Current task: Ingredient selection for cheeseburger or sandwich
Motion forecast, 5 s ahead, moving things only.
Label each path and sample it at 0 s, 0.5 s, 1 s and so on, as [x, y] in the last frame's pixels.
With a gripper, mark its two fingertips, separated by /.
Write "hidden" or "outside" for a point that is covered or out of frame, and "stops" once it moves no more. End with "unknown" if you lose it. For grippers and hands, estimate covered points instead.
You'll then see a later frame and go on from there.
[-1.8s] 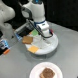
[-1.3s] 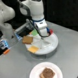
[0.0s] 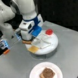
robot gripper: [31, 40]/[35, 34] [29, 41]/[35, 35] [28, 43]/[35, 37] [28, 45]/[35, 38] [27, 46]/[33, 39] [27, 49]/[31, 41] [27, 52]/[30, 44] [27, 55]/[29, 47] [27, 55]/[29, 47] [28, 55]/[29, 46] [29, 54]/[30, 45]

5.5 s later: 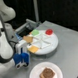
yellow cheese slice: [33, 49] [33, 49] [33, 49] [33, 49] [34, 49] [34, 48] [34, 48] [34, 49] [36, 51] [39, 53] [43, 58]
robot gripper: [30, 54]/[30, 45] [30, 53]/[31, 44] [30, 53]/[31, 44] [30, 52]/[31, 46] [30, 50]/[30, 48] [31, 49]/[31, 48] [30, 49]/[30, 48] [30, 50]/[31, 49] [32, 51]/[32, 50] [34, 53]/[35, 52] [39, 58]/[39, 57]

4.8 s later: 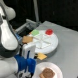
yellow cheese slice: [41, 56] [45, 60] [45, 66] [47, 69] [48, 71] [48, 72] [48, 72] [47, 72] stops
robot gripper: [37, 56]/[37, 55] [41, 60]/[41, 59] [42, 64]/[42, 63] [43, 67]/[43, 66] [45, 69]/[45, 68] [45, 70]/[45, 69] [45, 70]/[45, 69] [44, 70]/[44, 69] [44, 71]/[44, 70] [44, 71]/[44, 69] [44, 72]/[45, 69]

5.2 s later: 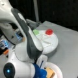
robot gripper: [44, 72]/[45, 68] [43, 74]/[46, 66] [42, 72]/[46, 63] [40, 67]/[46, 58] [38, 58]/[45, 50] [36, 50]/[44, 44] [35, 46]/[42, 40] [34, 42]/[40, 36] [35, 41]/[40, 35] [37, 41]/[42, 35] [37, 41]/[42, 35]

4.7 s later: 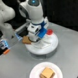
robot gripper: [38, 41]/[42, 35] [37, 42]/[41, 36] [37, 42]/[41, 36] [37, 43]/[42, 37] [38, 43]/[42, 37] [38, 44]/[42, 37] [38, 44]/[42, 38] [38, 44]/[42, 38] [38, 45]/[42, 38] [39, 45]/[42, 38] [40, 46]/[41, 39]

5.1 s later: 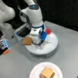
brown bread slice: [27, 41] [27, 43] [28, 44] [29, 46] [30, 47] [31, 48] [32, 48] stops
green lettuce leaf: hidden [32, 34] [31, 36] [30, 37] [29, 38] [28, 39] [28, 40] stops
red tomato slice: [48, 32] [46, 31] [44, 31] [43, 31] hidden hidden [37, 32] stops
robot gripper: [40, 46]/[41, 39] [41, 46]/[40, 39] [42, 45]/[39, 38] [43, 45]/[39, 38] [44, 44]/[39, 38] [44, 44]/[38, 37] [45, 43]/[38, 37] [44, 43]/[39, 37] [44, 43]/[39, 37] [43, 42]/[39, 36] [43, 41]/[38, 34]

